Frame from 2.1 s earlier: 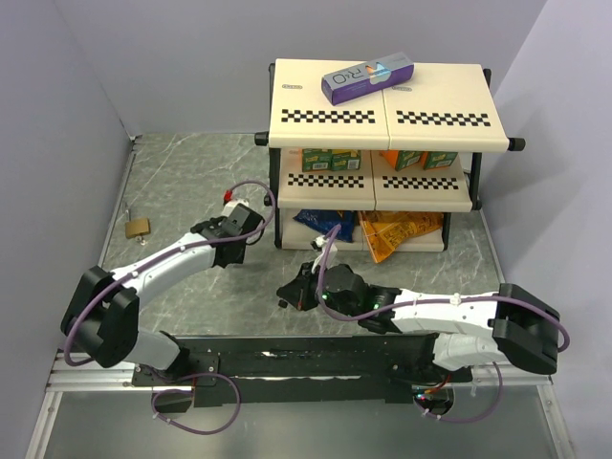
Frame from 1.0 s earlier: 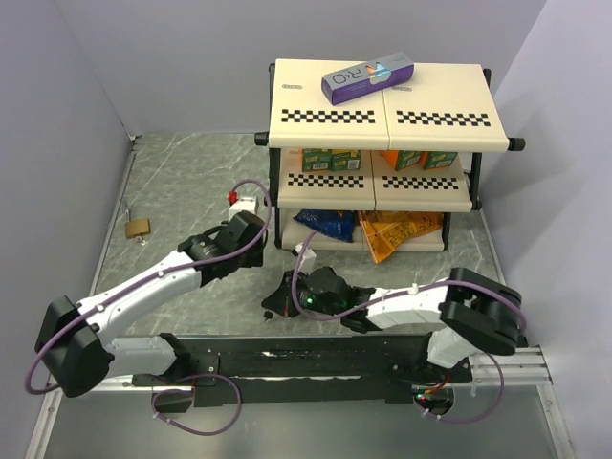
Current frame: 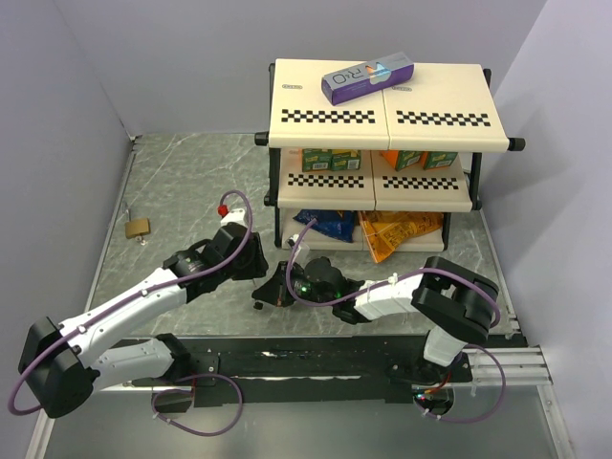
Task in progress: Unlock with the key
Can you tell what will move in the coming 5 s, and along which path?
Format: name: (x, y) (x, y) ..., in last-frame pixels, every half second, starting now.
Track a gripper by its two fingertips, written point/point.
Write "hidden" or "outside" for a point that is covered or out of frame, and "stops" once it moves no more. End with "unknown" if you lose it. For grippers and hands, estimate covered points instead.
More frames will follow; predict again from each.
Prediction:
black-headed keys on a ring: (257, 301) (260, 301) (261, 298) (262, 297) (262, 294) (263, 292) (264, 289) (266, 286) (266, 283) (266, 276) (273, 268)
robot's left gripper: (250, 266)/(266, 265) (250, 265)/(266, 264) (250, 265)/(266, 264) (250, 265)/(266, 264) (251, 264)/(267, 262) (252, 261)/(268, 259) (255, 257)/(270, 256) (257, 256)/(272, 255) (258, 254)/(273, 253) (261, 252)/(276, 250) (271, 249)/(284, 248)
robot's right gripper: (254, 293)/(254, 293) (256, 293)/(256, 293) (258, 290)/(258, 290) (259, 290)/(259, 290) (258, 287)/(258, 287) (259, 283)/(259, 283) (261, 280)/(261, 280) (263, 278)/(263, 278) (263, 274)/(263, 274) (264, 265)/(264, 265) (273, 260)/(273, 260)

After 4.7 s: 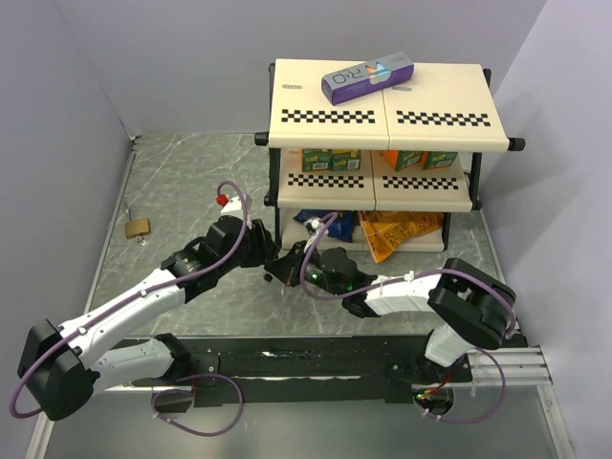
orange padlock: hidden (274, 238) (274, 236) (274, 233) (277, 235) (279, 242) (275, 262) (280, 281) (281, 289) (278, 284) (274, 279)
black-headed keys on a ring: (268, 273) (276, 265) (276, 266) (276, 267) (280, 269) (281, 274) (271, 291) (273, 306) (273, 313) (270, 310) (266, 306)
robot's left gripper: (264, 251)/(279, 250) (273, 246)/(286, 245) (277, 243)/(289, 242) (274, 242)/(285, 243) (273, 243)/(284, 246) (280, 252)/(292, 251) (268, 269)/(281, 270) (279, 289)/(286, 298) (281, 295)/(285, 305) (278, 291)/(284, 300) (269, 282)/(278, 289)
robot's right gripper: (267, 263)/(267, 263) (276, 256)/(276, 256) (281, 252)/(281, 252) (275, 255)/(275, 255) (274, 257)/(274, 257) (283, 265)/(291, 260) (292, 262)/(305, 251) (295, 262)/(302, 245) (284, 278)/(293, 260) (290, 267)/(303, 256) (280, 273)/(296, 269)

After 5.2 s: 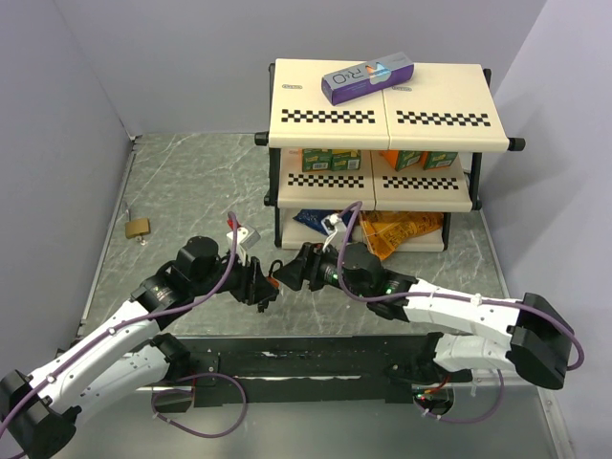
orange padlock: (274, 278) (273, 280) (272, 281) (270, 278) hidden (205, 255) (193, 251) (170, 242) (165, 228) (166, 219) (168, 216)
black-headed keys on a ring: (262, 305) (265, 307) (262, 306) (253, 300) (233, 293) (218, 282) (199, 272) (178, 263) (170, 252) (169, 243) (169, 238)
robot's left gripper: (269, 282)/(278, 290) (269, 283)/(278, 290) (269, 283)/(278, 291) (257, 275)/(269, 280) (228, 274)/(242, 272) (210, 261)/(224, 258) (186, 250)/(200, 248) (159, 247)/(174, 244) (159, 233)/(173, 230) (160, 223)/(174, 220) (163, 219)/(176, 217)
robot's right gripper: (274, 273)/(290, 270) (262, 266)/(278, 264) (250, 264)/(264, 264) (265, 256)/(280, 256) (304, 250)/(322, 249) (320, 255)/(338, 253) (333, 256)/(352, 254) (337, 255)/(359, 253) (345, 253)/(368, 253) (346, 254)/(370, 255) (349, 254)/(373, 255)

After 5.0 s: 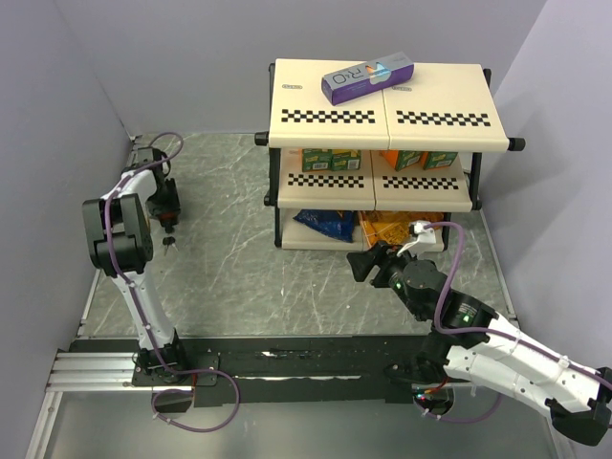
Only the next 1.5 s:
robot's left gripper: (163, 219)/(176, 217) (160, 218)/(188, 212) (157, 183)/(191, 177) (179, 201)/(212, 200)

